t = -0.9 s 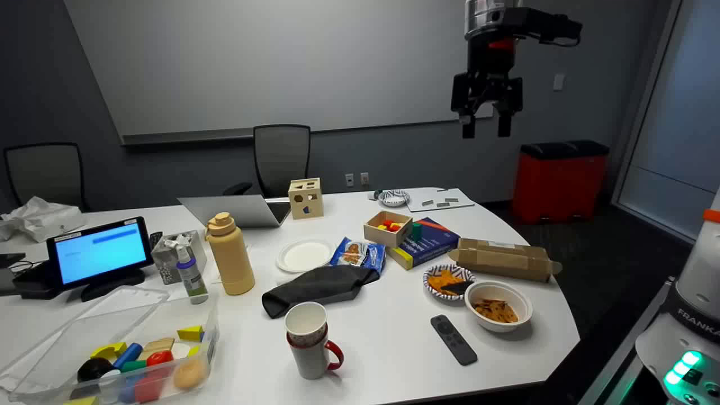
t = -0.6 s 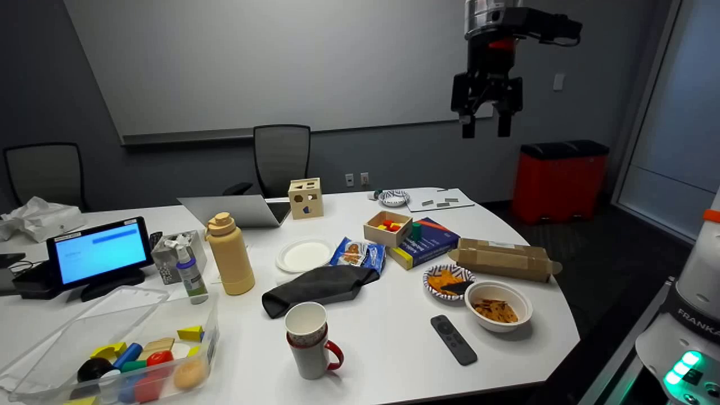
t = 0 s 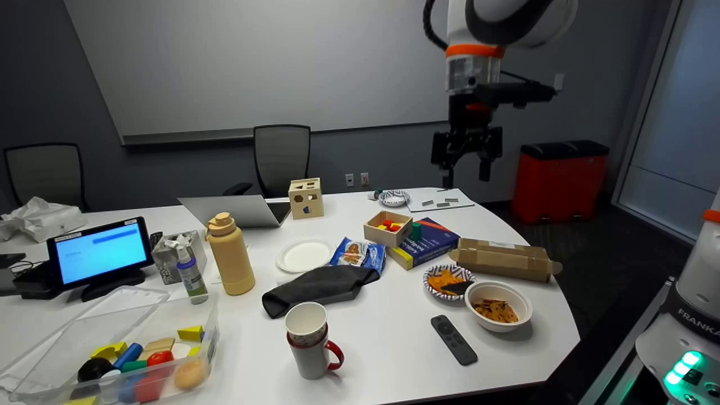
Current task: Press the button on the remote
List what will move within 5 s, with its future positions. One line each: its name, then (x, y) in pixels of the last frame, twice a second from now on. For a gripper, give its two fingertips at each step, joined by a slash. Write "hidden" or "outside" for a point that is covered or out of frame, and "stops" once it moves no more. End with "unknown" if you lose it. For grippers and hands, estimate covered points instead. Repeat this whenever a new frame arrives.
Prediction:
gripper: (483, 181)/(450, 189) (476, 226)/(443, 237) (473, 266)/(460, 271) (468, 292)/(468, 293) (464, 310)/(464, 310) (455, 321)/(455, 321) (448, 324)/(448, 324) (442, 325)/(442, 325) (443, 321)/(443, 322) stops

